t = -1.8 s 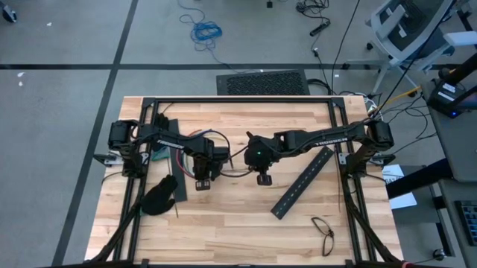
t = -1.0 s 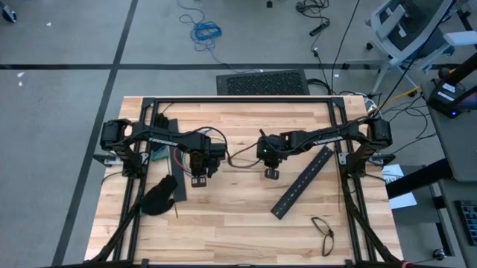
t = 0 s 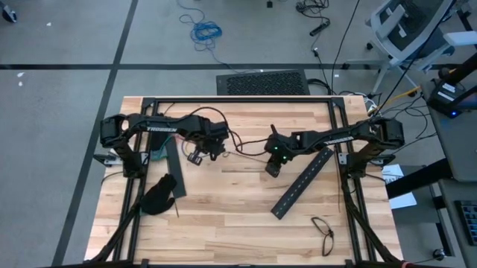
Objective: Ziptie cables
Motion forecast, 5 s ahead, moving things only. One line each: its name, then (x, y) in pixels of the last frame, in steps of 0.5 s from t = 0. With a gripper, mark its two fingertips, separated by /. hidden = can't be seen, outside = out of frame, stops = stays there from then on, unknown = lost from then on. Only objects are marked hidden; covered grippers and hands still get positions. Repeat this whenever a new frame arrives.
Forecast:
multicolored cable bundle: (198, 139) (198, 139) (196, 138) (195, 137) (194, 137) (195, 138) (199, 141) (205, 144) (210, 141) stops
black zip tie: (244, 158) (244, 158) (245, 158) (245, 158) (246, 158) (249, 159) (255, 159) (256, 153) (256, 150) (253, 148) (252, 143)
robot's left gripper: (207, 148)/(207, 148) (206, 145)/(206, 145) (198, 142)/(198, 142) (189, 148)/(189, 148) (189, 149)/(189, 149) (189, 148)/(189, 148) (201, 156)/(201, 156) (208, 169)/(208, 169) (216, 162)/(216, 162) (217, 155)/(217, 155) (213, 153)/(213, 153)
robot's right gripper: (266, 166)/(270, 160) (253, 155)/(258, 150) (241, 154)/(245, 149) (242, 155)/(245, 150) (238, 159)/(240, 157) (239, 166)/(239, 165) (251, 163)/(251, 163) (253, 153)/(253, 153) (245, 151)/(245, 151) (243, 149)/(243, 149) (239, 143)/(239, 143)

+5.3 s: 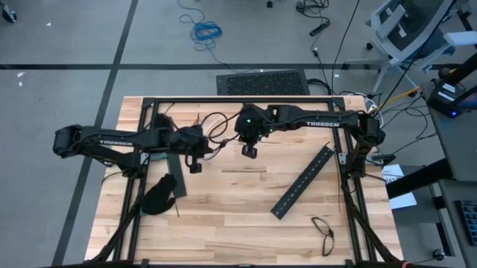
black zip tie: (250, 141) (250, 139) (251, 139) (253, 138) (253, 135) (255, 135) (256, 133) (257, 130) (258, 131) (257, 134) (256, 136)
robot's left gripper: (212, 151)/(212, 152) (212, 149)/(212, 149) (212, 145)/(212, 145) (213, 148)/(213, 148) (215, 146)/(215, 146) (217, 143)/(217, 143) (219, 144)/(219, 144) (218, 145)/(218, 145) (219, 143)/(219, 143) (218, 139)/(218, 140) (220, 139)/(220, 139)
robot's right gripper: (240, 140)/(240, 140) (238, 137)/(238, 137) (241, 141)/(241, 141) (246, 144)/(246, 144) (244, 136)/(244, 136) (246, 137)/(246, 137) (247, 135)/(247, 135) (249, 127)/(249, 127) (247, 132)/(247, 132) (248, 136)/(248, 136) (246, 138)/(246, 138)

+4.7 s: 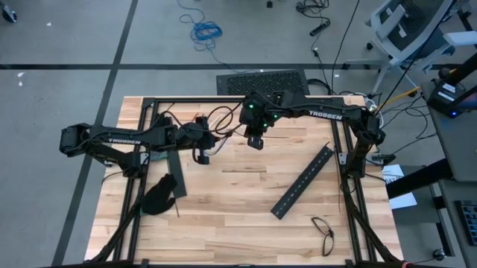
black zip tie: (256, 136) (256, 136) (256, 136) (247, 139) (239, 142) (236, 144) (238, 139) (235, 133) (237, 136) stops
robot's left gripper: (219, 139)/(219, 139) (220, 138)/(220, 138) (224, 132)/(224, 132) (225, 128)/(225, 128) (225, 124)/(225, 125) (225, 124)/(225, 125) (223, 121)/(223, 121) (218, 123)/(218, 123) (217, 117)/(217, 117) stops
robot's right gripper: (245, 136)/(245, 136) (247, 136)/(247, 136) (246, 139)/(246, 139) (237, 141)/(237, 141) (231, 140)/(231, 140) (228, 140)/(229, 137) (235, 135)/(237, 129) (235, 127)/(237, 121) (231, 116)/(233, 109) (230, 106)/(232, 101) (228, 110)/(230, 106)

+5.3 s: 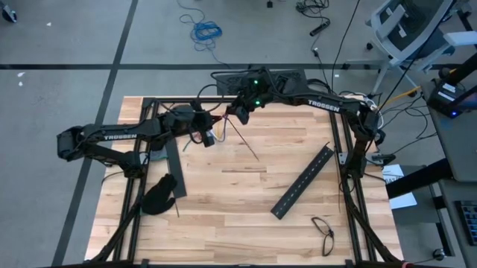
multicolored cable bundle: (213, 127) (216, 127) (218, 127) (220, 126) (219, 126) (219, 126) (219, 126) (220, 126) (223, 132) (236, 141) (236, 141)
black zip tie: (241, 137) (245, 132) (250, 127) (252, 124) (247, 128) (242, 129) (242, 124) (242, 119) (248, 121) (279, 134) (279, 134)
robot's left gripper: (221, 118)/(221, 118) (218, 117)/(218, 118) (219, 113)/(220, 116) (220, 99)/(222, 102) (232, 109)/(232, 109) (228, 111)/(228, 112) (226, 106)/(229, 113) (232, 107)/(233, 111) (231, 109)/(231, 112) (228, 116)/(229, 117) (230, 122)/(230, 124)
robot's right gripper: (227, 113)/(228, 110) (229, 111)/(229, 110) (237, 105)/(237, 104) (240, 103)/(240, 102) (235, 106)/(236, 105) (238, 107)/(239, 107) (241, 109)/(241, 109) (237, 109)/(237, 109) (235, 109)/(235, 109) (264, 107)/(264, 107) (279, 145)/(281, 143)

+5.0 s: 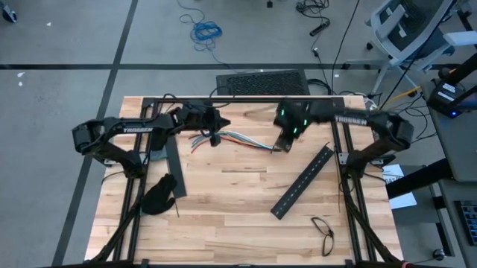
multicolored cable bundle: (236, 141) (236, 141) (236, 141) (236, 141) (236, 141) (234, 140) (227, 137) (222, 136) stops
black zip tie: (279, 134) (279, 134) (279, 134) (279, 134) (279, 134) (277, 134) (268, 131) (260, 133) (256, 137) stops
robot's left gripper: (230, 122)/(230, 124) (232, 127)/(232, 128) (236, 129)/(236, 131) (236, 129)/(236, 130) (236, 129)/(236, 130) (236, 128)/(237, 129) (235, 117)/(235, 118) (243, 118)/(243, 119) (246, 129)/(246, 131) (244, 133)/(244, 134) (239, 131)/(239, 133)
robot's right gripper: (279, 145)/(281, 143) (281, 153)/(283, 149) (278, 152)/(280, 147) (277, 153)/(279, 148) (277, 151)/(279, 146) (276, 151)/(277, 150) (262, 139)/(262, 138) (260, 132)/(261, 131) (250, 133)/(250, 132) stops

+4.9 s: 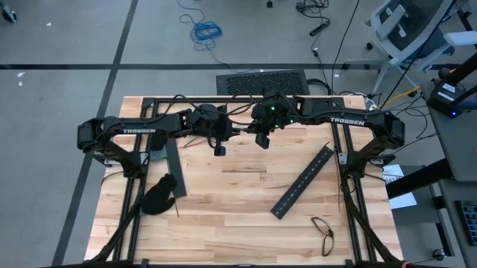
multicolored cable bundle: (219, 134) (219, 133) (222, 132) (230, 128) (236, 129) (239, 134) (242, 138) stops
black zip tie: (253, 137) (252, 142) (258, 135) (264, 129) (271, 127) (278, 129) (284, 130) stops
robot's left gripper: (239, 132)/(239, 133) (239, 129)/(239, 130) (228, 120)/(228, 121) (225, 116)/(226, 118) (218, 120)/(218, 122) (214, 127)/(214, 128) (215, 127)/(215, 127) (219, 126)/(219, 126) (253, 132)/(253, 132) (266, 125)/(265, 131) (263, 136)/(261, 146)
robot's right gripper: (248, 131)/(248, 130) (250, 129)/(250, 128) (255, 123)/(256, 122) (266, 117)/(266, 116) (268, 123)/(269, 121) (278, 135)/(278, 134) (280, 138)/(282, 135) (278, 135)/(284, 128) (294, 99)/(301, 96) (291, 102)/(297, 99) (292, 109)/(297, 105)

